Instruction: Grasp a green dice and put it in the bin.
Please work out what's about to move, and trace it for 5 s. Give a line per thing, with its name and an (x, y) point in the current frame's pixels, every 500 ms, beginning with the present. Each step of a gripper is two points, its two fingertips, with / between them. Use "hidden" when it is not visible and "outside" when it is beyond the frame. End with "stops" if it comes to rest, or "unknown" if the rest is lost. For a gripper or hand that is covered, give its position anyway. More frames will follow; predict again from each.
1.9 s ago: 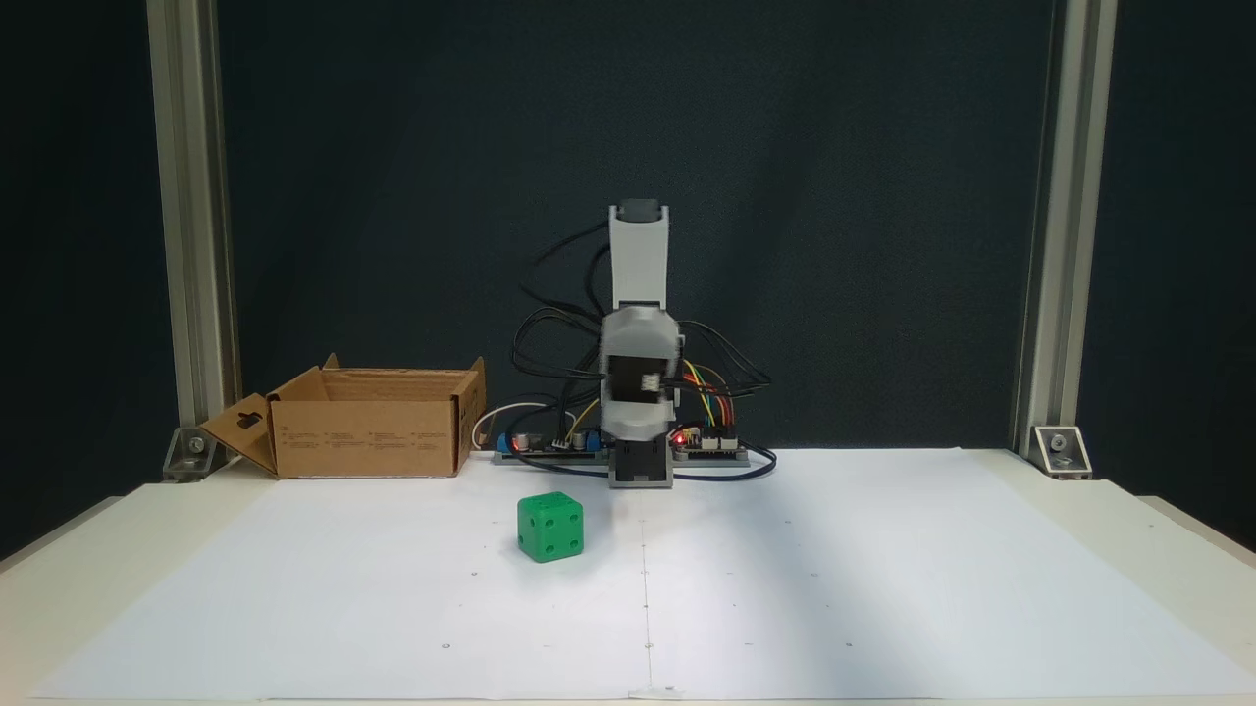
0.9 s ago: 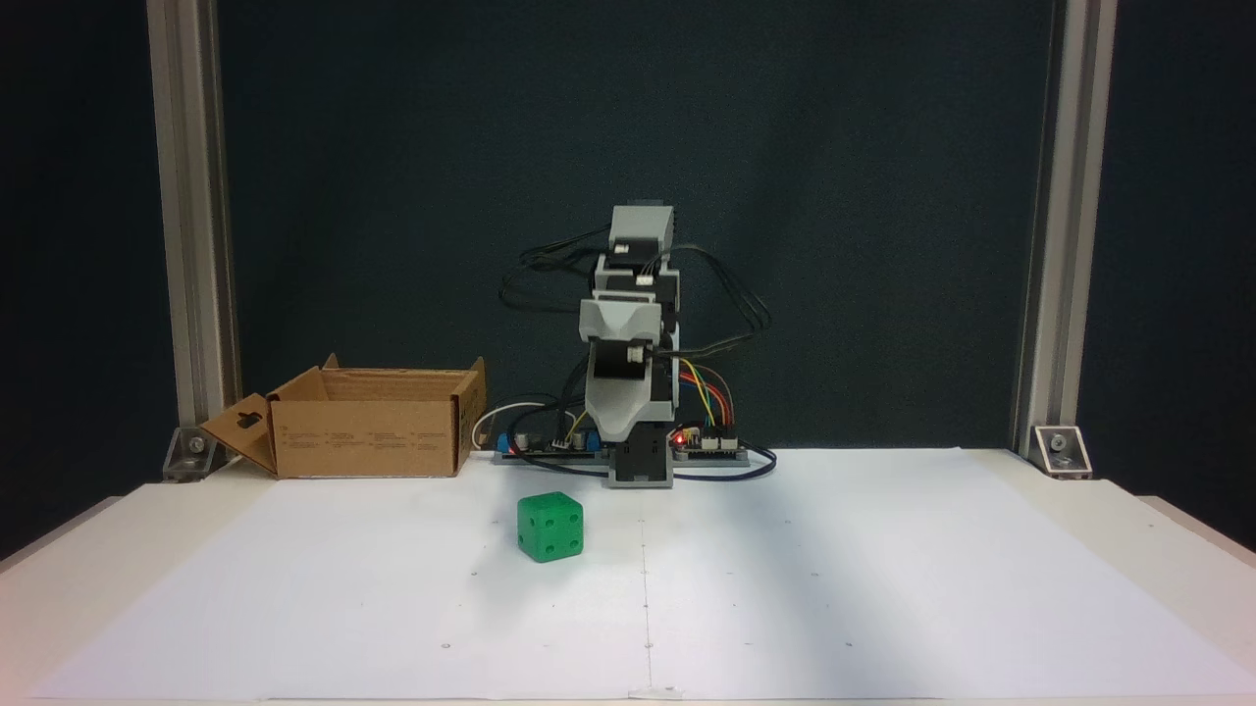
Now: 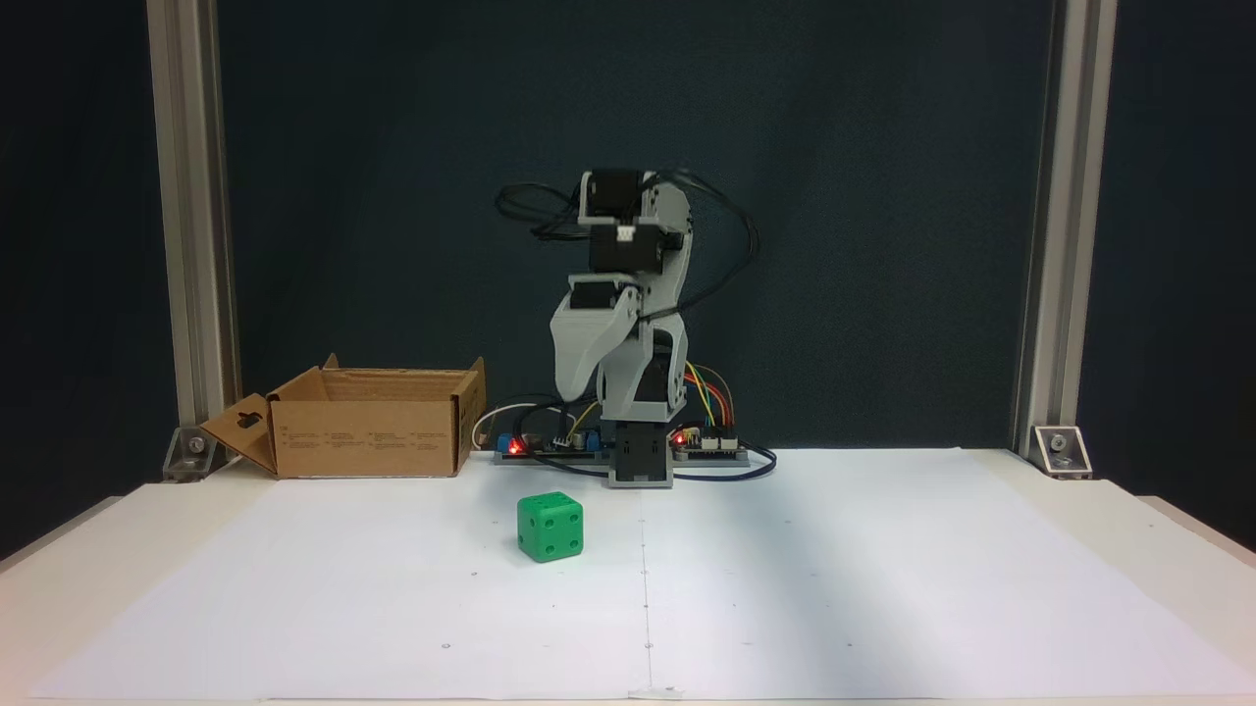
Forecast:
gripper: (576, 405)/(615, 405) (556, 402)/(606, 395) (536, 435)/(595, 423) (525, 462)/(587, 447) (519, 463)/(583, 449) (517, 451)/(580, 442) (519, 472)/(581, 457) (520, 495)/(582, 479) (520, 526)/(582, 507) (519, 546)/(581, 524) (532, 548)/(581, 530)

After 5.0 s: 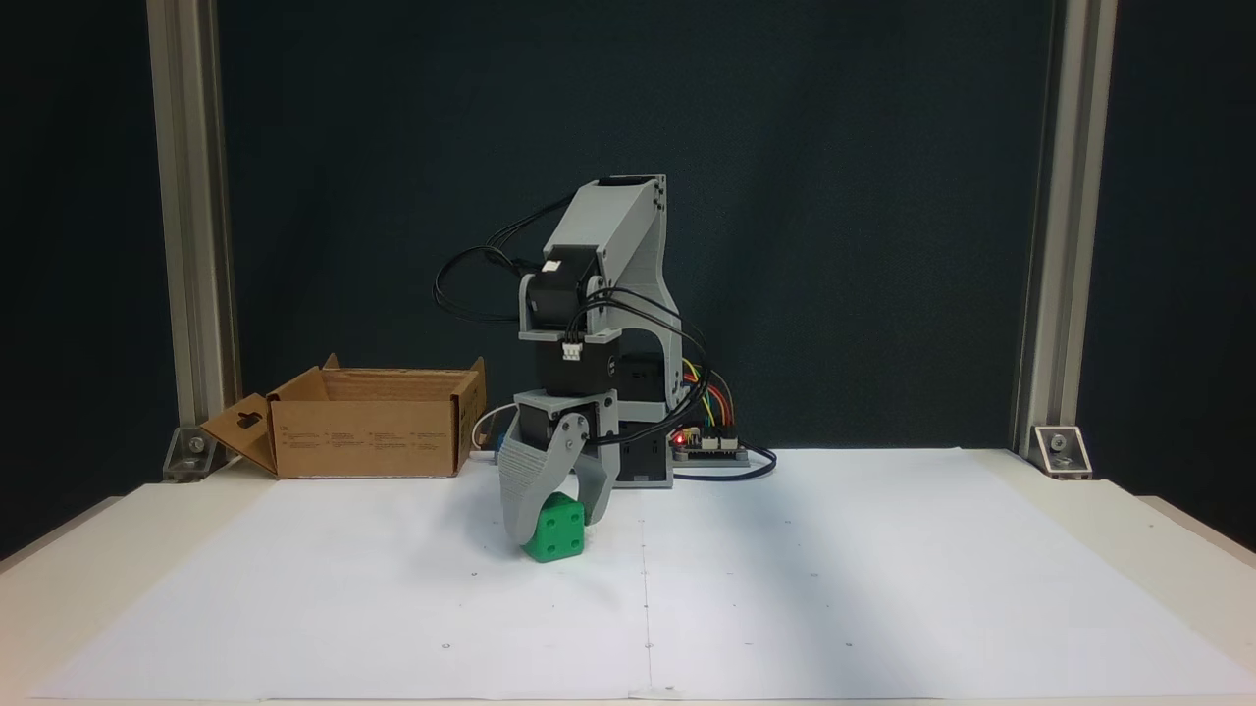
green dice: (552, 528) (565, 524) (559, 512) (506, 453) (454, 394) (405, 352) (381, 352) (379, 377) (373, 388) hidden hidden
gripper: (532, 548)/(581, 530) (544, 555)/(577, 544) (537, 538)/(570, 530) (506, 414)/(543, 424) (467, 381)/(505, 393) (349, 344)/(384, 360) (350, 360)/(377, 374) (352, 366)/(379, 379) (326, 351)/(381, 378) (275, 302)/(338, 343) (438, 241)/(476, 310)

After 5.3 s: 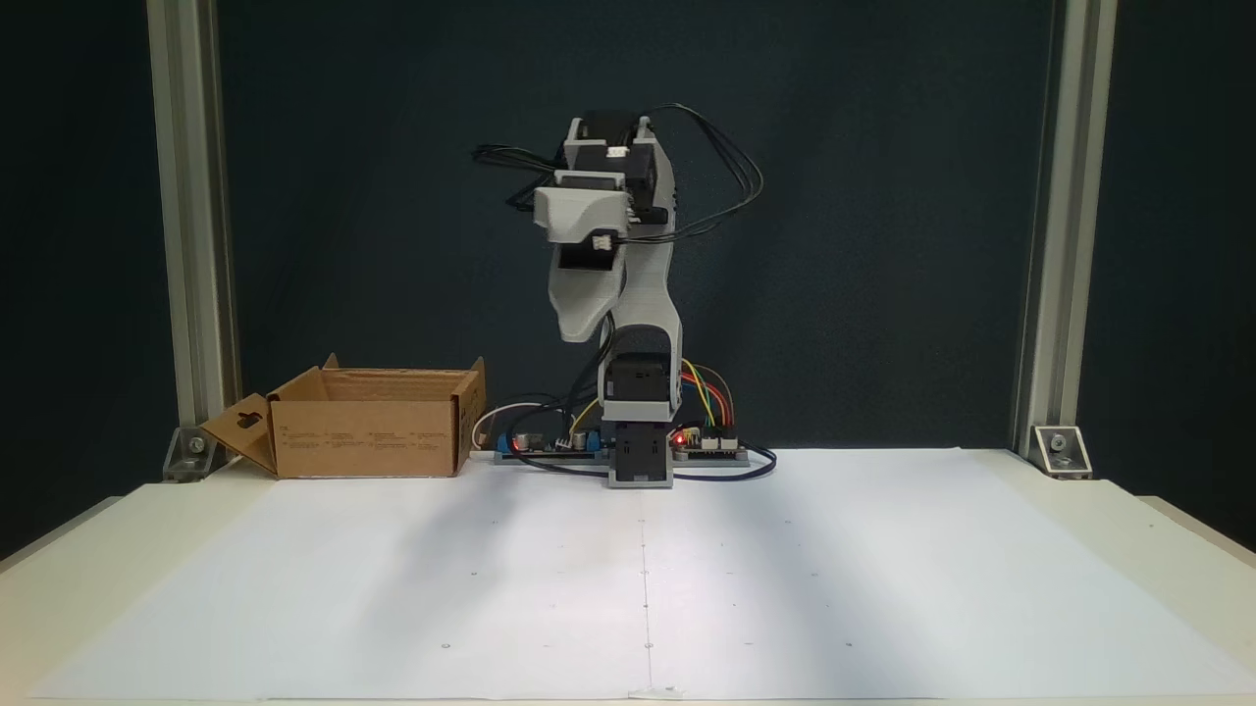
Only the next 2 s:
gripper: (573, 245)/(583, 315) (595, 339)/(602, 392) (583, 327)/(590, 397) (600, 345)/(602, 421) (621, 372)/(620, 447)

